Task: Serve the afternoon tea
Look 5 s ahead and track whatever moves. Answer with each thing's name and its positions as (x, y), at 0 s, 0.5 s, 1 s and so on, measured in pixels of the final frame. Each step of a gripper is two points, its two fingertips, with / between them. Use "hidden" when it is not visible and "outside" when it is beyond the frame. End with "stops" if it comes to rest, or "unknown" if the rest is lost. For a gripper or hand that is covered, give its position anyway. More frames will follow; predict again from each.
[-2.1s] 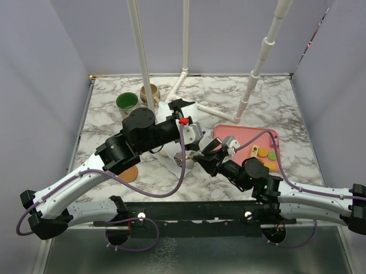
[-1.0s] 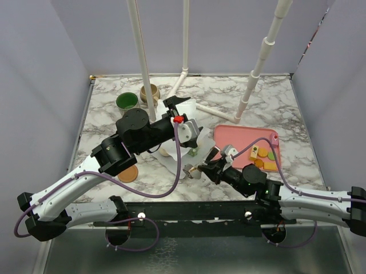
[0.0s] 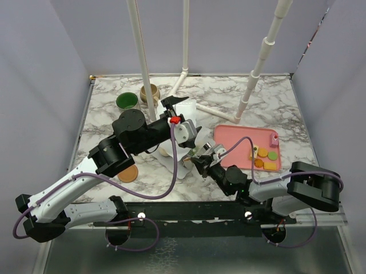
serving tongs: (198, 154) (199, 152) (200, 152) (204, 152) (223, 145) (242, 140) (254, 140) (258, 142) (261, 144) (258, 139) (247, 122)
yellow cake slice: (254, 152) (254, 152) (254, 152) (254, 152) (254, 152) hidden hidden hidden hidden hidden (234, 129)
robot's left gripper: (190, 98)/(202, 126) (189, 98)/(201, 126) (190, 99)/(201, 127) (190, 100)/(202, 128) (190, 100)/(201, 128) (187, 100)/(200, 128) (187, 101)/(199, 129) (187, 101)/(199, 129) (187, 101)/(199, 129) (186, 99)/(199, 127) (180, 94)/(195, 121)
robot's right gripper: (192, 157)/(194, 155) (192, 155)/(198, 151) (191, 157)/(198, 152) (191, 157)/(200, 151) (213, 144)/(224, 140) (237, 126)/(250, 128) (249, 133)/(261, 137) (255, 138)/(267, 143) (256, 139)/(267, 144) (255, 140)/(262, 142) (241, 114)/(247, 115)

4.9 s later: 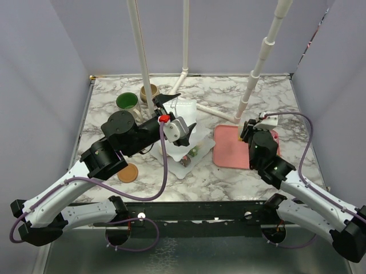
serving tongs: (252, 125) (229, 117) (217, 118) (216, 118) (222, 116) (259, 124) (279, 129) (280, 131) (278, 130) (266, 125) (254, 119)
yellow cake slice: (241, 134) (211, 124) (199, 129) stops
pink cake slice: (274, 140) hidden (274, 140) (274, 140) hidden (274, 140) hidden hidden hidden hidden (226, 123)
robot's left gripper: (182, 95)/(196, 122) (179, 93)/(194, 120) (178, 93)/(194, 119) (178, 92)/(194, 119) (178, 92)/(194, 119) (178, 93)/(194, 119) (177, 92)/(193, 119) (178, 93)/(193, 120) (178, 93)/(193, 120) (176, 91)/(193, 117) (164, 71)/(187, 90)
robot's right gripper: (247, 122)/(254, 123) (213, 119)/(218, 115) (201, 121)/(205, 116) (199, 121)/(206, 114) (210, 116)/(220, 110) (251, 119)/(262, 121) (281, 123)/(290, 129) (282, 127)/(290, 133) (277, 129)/(284, 134) (276, 127)/(281, 131) (252, 116)/(257, 116)

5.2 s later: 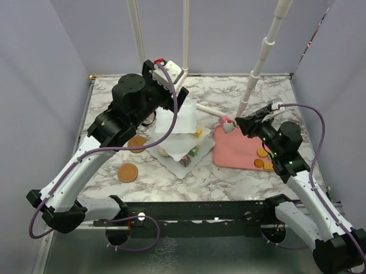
serving tongs: (249, 117) (222, 127) (215, 125) (209, 124) (208, 124) (223, 125) (249, 129) (262, 136) (265, 139) (272, 142) (271, 141)
pink cake slice: (226, 123) (200, 137) (194, 137) (188, 138) stops
robot's left gripper: (165, 74)/(186, 91) (166, 76)/(187, 93) (166, 77)/(187, 95) (164, 79)/(185, 97) (163, 79)/(184, 97) (163, 79)/(184, 97) (164, 79)/(184, 97) (165, 80)/(185, 99) (165, 85)/(184, 104) stops
robot's right gripper: (237, 117)/(242, 116) (211, 130)/(214, 126) (201, 131)/(205, 127) (196, 128)/(199, 124) (192, 132)/(199, 125) (207, 126)/(214, 120) (239, 127)/(248, 128) (256, 134)/(266, 139) (263, 137)/(272, 143) (269, 138)/(279, 146) (273, 141)/(282, 149)

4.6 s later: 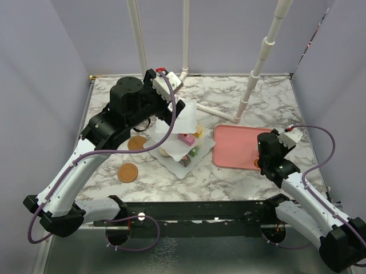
serving tongs: (273, 142) (270, 141) (267, 139) (258, 134) (252, 132) (240, 122) (224, 107) (208, 91) (202, 89) (202, 92) (225, 108)
round orange biscuit: hidden hidden (250, 147) (244, 144) (240, 143) (229, 134) (211, 118) (192, 103) (187, 103) (186, 108) (186, 108)
robot's left gripper: (166, 87)/(184, 106) (167, 87)/(184, 107) (166, 87)/(184, 106) (166, 86)/(184, 106) (165, 86)/(183, 106) (165, 86)/(183, 106) (163, 86)/(182, 105) (160, 85)/(179, 105) (158, 87)/(177, 106) (161, 89)/(179, 110) (181, 113)/(189, 137)
robot's right gripper: (270, 138)/(280, 146) (273, 141)/(282, 149) (268, 138)/(276, 144) (251, 131)/(259, 135) (245, 129)/(256, 133) (239, 131)/(249, 133) (238, 111)/(245, 112) (203, 80)/(210, 77) (188, 96)/(195, 91) (189, 95)/(199, 88) (225, 97)/(237, 94)

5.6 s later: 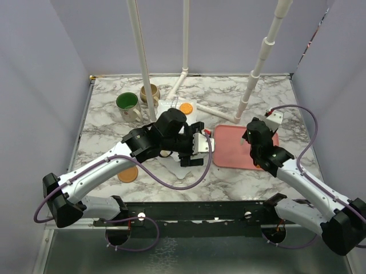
serving tongs: (256, 131) (264, 135) (272, 140) (274, 146) (275, 151) (277, 154) (278, 156) (278, 157) (279, 154) (276, 140) (263, 112)
robot's left gripper: (204, 139)/(203, 161) (200, 135)/(201, 160) (197, 134)/(200, 159) (196, 134)/(198, 159) (195, 134)/(198, 159) (195, 133)/(198, 158) (194, 133)/(198, 158) (192, 133)/(196, 158) (190, 137)/(194, 162) (195, 136)/(200, 161) (220, 132)/(227, 154)
robot's right gripper: (251, 128)/(261, 132) (258, 137)/(267, 143) (271, 134)/(279, 142) (280, 134)/(288, 142) (280, 138)/(288, 147) (282, 135)/(290, 144) (290, 142)/(296, 152) (286, 143)/(290, 150) (285, 147)/(285, 148) (291, 124)/(291, 124) (269, 102)/(269, 102)

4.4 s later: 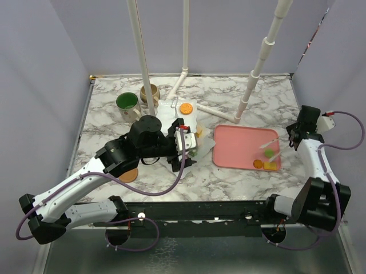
serving tongs: (279, 147) (265, 112) (257, 111) (257, 111) (255, 111) (251, 110) (249, 110) (248, 111) (249, 112) (249, 112) (240, 92)
robot's left gripper: (192, 136)/(197, 162) (215, 134)/(221, 157) (237, 121)/(245, 142) (242, 121)/(249, 137) (243, 123)/(245, 127) (240, 124)/(242, 129) (235, 121)/(236, 127) (237, 125)/(237, 125) (239, 125)/(239, 126) (242, 125)/(242, 125) (235, 99)/(235, 100)
robot's right gripper: (293, 131)/(293, 131) (272, 103)/(272, 103) (259, 104)/(259, 104) (257, 107)/(257, 107) (256, 108)/(256, 108) (241, 121)/(250, 112) (235, 120)/(246, 110) (234, 114)/(242, 109) (236, 115)/(243, 111) (239, 115)/(250, 110) (239, 129)/(249, 111)

